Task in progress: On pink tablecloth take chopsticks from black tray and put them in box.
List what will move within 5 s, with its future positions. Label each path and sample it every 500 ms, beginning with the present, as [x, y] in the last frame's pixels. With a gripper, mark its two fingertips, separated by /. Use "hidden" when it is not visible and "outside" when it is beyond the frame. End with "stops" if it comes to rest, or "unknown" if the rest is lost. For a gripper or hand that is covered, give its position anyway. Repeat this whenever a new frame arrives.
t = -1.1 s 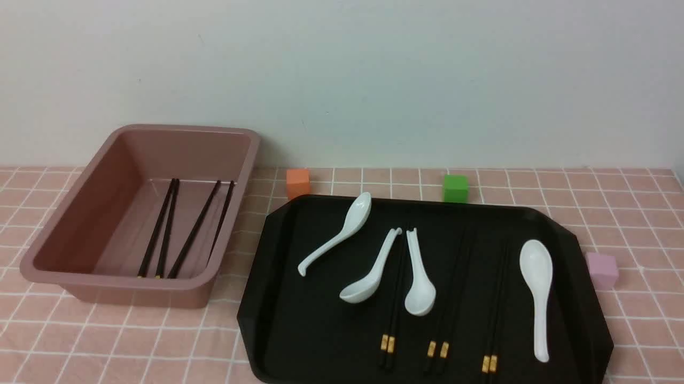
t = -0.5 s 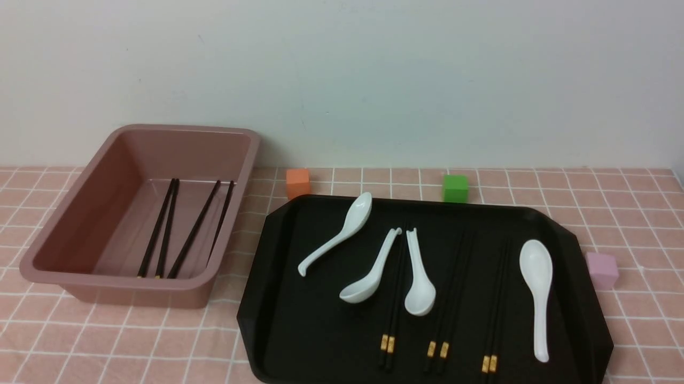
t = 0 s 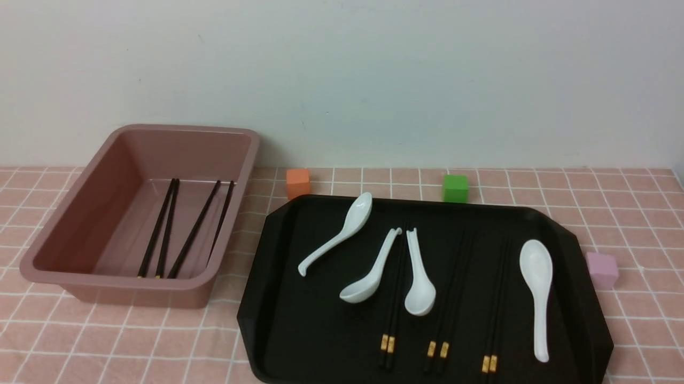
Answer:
black chopstick pair with gold bands: [497, 308] [497, 308] [497, 308] [497, 308] [497, 308] [497, 308] [501, 290] [507, 267] [412, 200] [228, 130] [153, 139]
robot's right gripper: outside outside outside [574, 333]/[576, 333] [476, 340]/[512, 338] [471, 352]/[507, 351] [474, 355]/[496, 354] [508, 356]/[523, 355] [450, 252]/[465, 249] [205, 181]/[220, 176] [168, 198]/[182, 194]

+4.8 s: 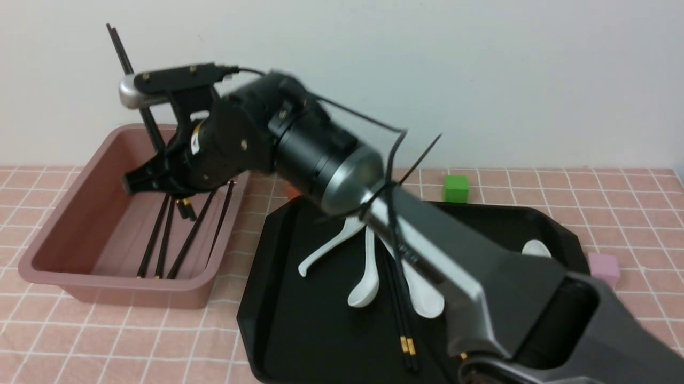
black chopstick pair with gold bands: [151, 123] [158, 164] [165, 205] [169, 229] stops
robot's right gripper: [167, 182]/[181, 179] [165, 210]/[196, 201] [190, 85]/[219, 78] [453, 193]/[453, 193] [615, 344]/[616, 343] outside outside outside outside stops

